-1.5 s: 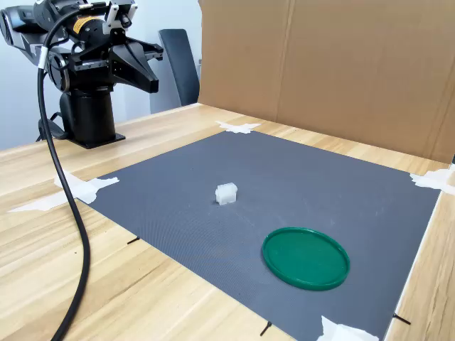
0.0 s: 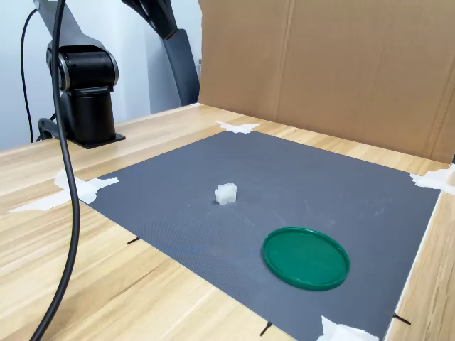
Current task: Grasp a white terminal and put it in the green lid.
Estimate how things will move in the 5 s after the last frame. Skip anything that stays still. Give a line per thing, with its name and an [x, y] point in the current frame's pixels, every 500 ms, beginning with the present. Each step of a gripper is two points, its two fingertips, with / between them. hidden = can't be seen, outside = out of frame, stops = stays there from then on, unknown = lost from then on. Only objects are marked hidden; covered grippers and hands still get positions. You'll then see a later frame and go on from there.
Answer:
white terminal connector: [226, 194] [226, 194] [226, 194] [226, 194] [226, 194] [226, 194] [226, 194] [226, 194] [226, 194] [235, 181] [257, 147]
black robot gripper: [171, 34]/[166, 28] [225, 26]/[219, 20] [279, 18]/[271, 12] [283, 43]/[277, 37] [240, 59]/[236, 53] [213, 91]/[204, 85] [210, 133]/[198, 122] [217, 176]/[207, 156] [225, 202]/[213, 179] [236, 190]/[223, 171] [255, 157]/[250, 146]

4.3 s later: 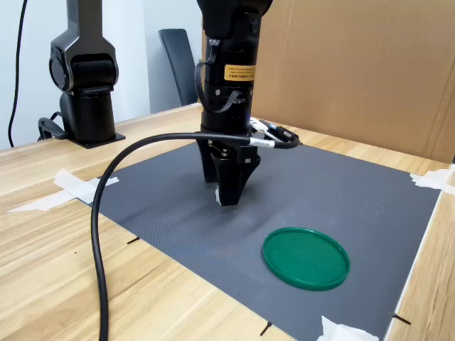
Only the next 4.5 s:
white terminal connector: [226, 194] [248, 160] [271, 140] [291, 186] [300, 233] [303, 247] stops
black robot gripper: [229, 204]/[213, 181] [248, 170]/[239, 156] [267, 151]/[266, 143] [285, 198]/[286, 188] [297, 244]/[300, 232] [301, 255]/[304, 242] outside outside outside [151, 85]/[161, 52]

